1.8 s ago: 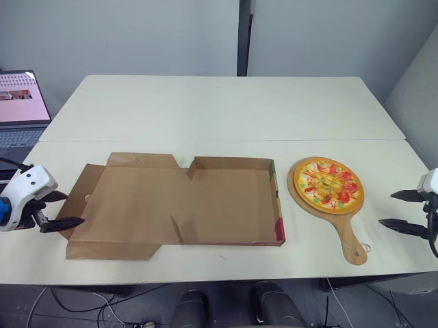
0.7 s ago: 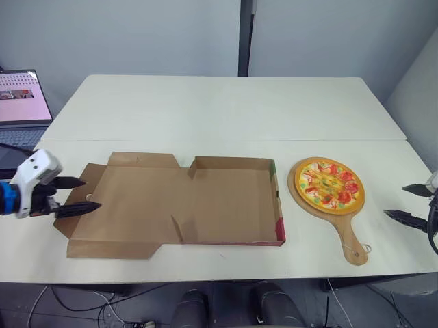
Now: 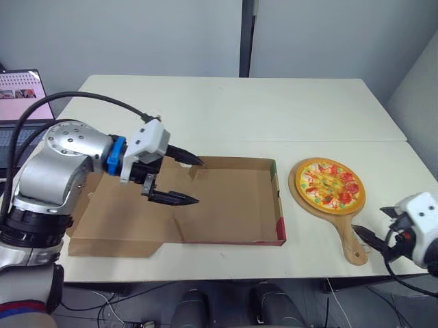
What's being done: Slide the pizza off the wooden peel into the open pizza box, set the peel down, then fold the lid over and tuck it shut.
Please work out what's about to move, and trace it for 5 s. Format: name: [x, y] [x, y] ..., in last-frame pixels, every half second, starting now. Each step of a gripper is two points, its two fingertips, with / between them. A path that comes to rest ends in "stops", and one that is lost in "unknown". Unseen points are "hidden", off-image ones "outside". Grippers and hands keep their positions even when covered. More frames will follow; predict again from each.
toy pizza: [329, 185] [329, 185] [324, 180] [308, 155] [287, 140] [248, 165] [235, 186] [234, 196] stops
wooden pizza peel: [329, 200] [329, 200] [325, 194] [311, 166] [293, 148] [258, 167] [263, 158] [309, 131] [340, 159] [357, 189] [359, 196]
left gripper: [204, 163]/[199, 201] [218, 166]/[211, 206] [220, 166]/[213, 206] [199, 161]/[196, 199] [181, 159]/[182, 193] [178, 162]/[179, 197] [177, 162]/[178, 197] [183, 156]/[185, 192] [213, 147]/[214, 184] [235, 142]/[235, 180] [218, 146]/[223, 181]
right gripper: [380, 208]/[351, 225] [353, 221]/[333, 232] [344, 220]/[337, 225] [342, 188]/[333, 197] [333, 164]/[325, 177] [300, 174]/[294, 186] [303, 164]/[299, 177] [351, 145]/[344, 157] [370, 181]/[362, 190] [385, 221]/[369, 228] [371, 206]/[347, 224]

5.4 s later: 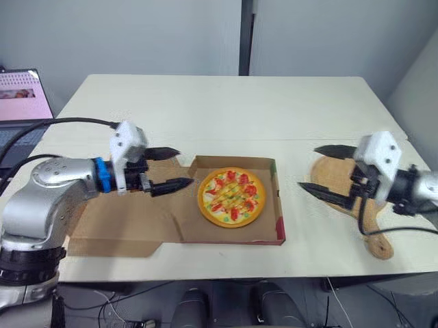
toy pizza: [235, 197] [235, 197] [235, 197] [235, 197] [235, 197] [235, 197] [230, 196] [224, 194] [219, 196] [206, 198] [199, 197]
cardboard pizza box: [174, 204] [174, 204] [174, 204] [174, 204] [174, 204] [171, 196] [165, 182] [164, 166] [173, 157] [181, 163] [182, 166]
left gripper: [181, 152]/[194, 180] [114, 221]/[109, 232] [102, 223]/[102, 241] [94, 225]/[96, 247] [99, 230]/[99, 241] [92, 224]/[91, 229] [83, 195]/[83, 199] [86, 165]/[85, 169] [102, 146]/[100, 149] [119, 136]/[117, 138] [121, 133]/[120, 135]
right gripper: [314, 150]/[298, 183] [253, 156]/[254, 195] [251, 161]/[254, 200] [250, 165]/[253, 205] [249, 165]/[253, 206] [261, 150]/[259, 186] [271, 148]/[275, 172] [270, 161]/[276, 172] [269, 173]/[272, 178] [262, 197]/[263, 200] [263, 197]/[264, 200]

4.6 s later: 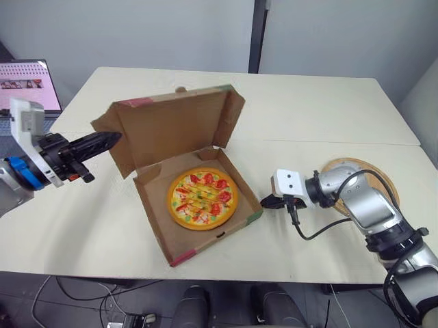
toy pizza: [203, 198] [198, 197] [197, 197] [197, 197] [200, 196] [213, 192] [226, 189] [235, 190] stops
cardboard pizza box: [182, 165] [182, 167] [180, 166] [179, 163] [181, 160] [201, 155] [220, 150] [230, 154] [232, 163] [232, 174] [233, 189]
left gripper: [122, 134]/[120, 137] [121, 132]/[120, 135] [118, 131]/[117, 133] [114, 129]/[113, 131] [116, 125]/[115, 128] [143, 115]/[142, 118] [171, 105]/[169, 108] [184, 109]/[182, 112] [187, 120]/[185, 123] [186, 136]/[185, 139] [184, 155]/[184, 158]
right gripper: [260, 202]/[261, 206] [264, 196]/[264, 198] [258, 168]/[253, 173] [246, 131]/[234, 138] [240, 100]/[224, 110] [258, 99]/[248, 105] [277, 97]/[273, 101] [285, 103]/[283, 106] [285, 115]/[284, 119] [284, 140]/[283, 143] [283, 172]/[281, 176]

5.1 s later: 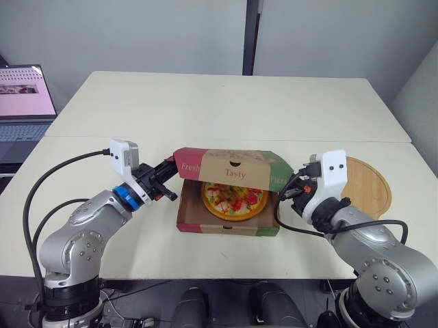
cardboard pizza box: [233, 191] [241, 193] [242, 193] [245, 193] [242, 193] [240, 194] [241, 195] [239, 195] [235, 194] [232, 194] [230, 194]
left gripper: [183, 159]/[183, 162] [191, 164]/[191, 168] [194, 166]/[194, 169] [196, 167]/[196, 171] [176, 177]/[185, 185] [186, 167]/[191, 172] [214, 172]/[214, 175] [225, 181]/[225, 184] [227, 178]/[227, 181] [227, 180]/[227, 182] [227, 184]/[226, 187]
right gripper: [283, 178]/[281, 182] [288, 190]/[269, 196] [325, 188]/[304, 198] [302, 157]/[296, 162] [285, 156]/[284, 159] [275, 171]/[275, 173] [294, 173]/[293, 175] [299, 175]/[299, 178] [285, 186]/[284, 189] [286, 193]/[283, 199] [297, 197]/[289, 208]

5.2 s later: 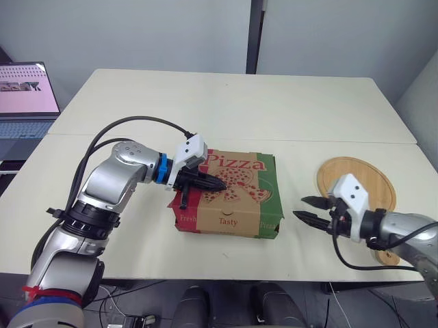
cardboard pizza box: [229, 194] [229, 194] [229, 194] [228, 194] [228, 194] [228, 194] [227, 194] [224, 195] [221, 195] stops
left gripper: [227, 186]/[226, 189] [227, 188]/[227, 190] [228, 189]/[228, 191] [227, 193]/[226, 195] [225, 197]/[224, 199] [224, 198]/[223, 201] [224, 198]/[223, 200] [222, 196]/[222, 198] stops
right gripper: [301, 199]/[292, 212] [291, 193]/[280, 215] [281, 187]/[268, 218] [276, 187]/[261, 221] [278, 190]/[262, 223] [288, 189]/[276, 217] [273, 194]/[268, 204] [272, 205]/[269, 212] [270, 216]/[269, 220] [271, 220]/[270, 223] [273, 221]/[273, 224]

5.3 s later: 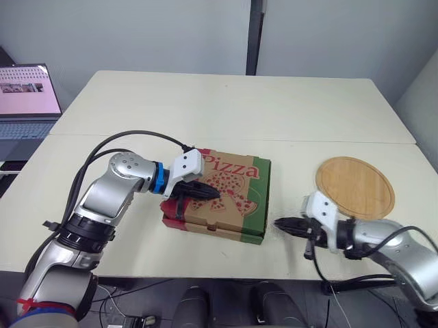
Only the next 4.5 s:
cardboard pizza box: [220, 195] [220, 195] [220, 195] [221, 195] [229, 195] stops
left gripper: [220, 195]/[220, 197] [221, 197]/[220, 199] [166, 171]/[165, 174] [171, 187]/[170, 190] [183, 195]/[182, 197] [183, 196]/[182, 199] [189, 198]/[188, 201] [177, 180]/[177, 182] [189, 190]/[188, 193] [185, 202]/[185, 205]
right gripper: [274, 221]/[274, 224] [256, 215]/[256, 217] [253, 220]/[253, 223] [252, 220]/[252, 223] [250, 219]/[250, 222] [250, 219]/[250, 221] [251, 219]/[251, 221] [254, 217]/[254, 220] [263, 206]/[263, 209] [278, 193]/[278, 196]

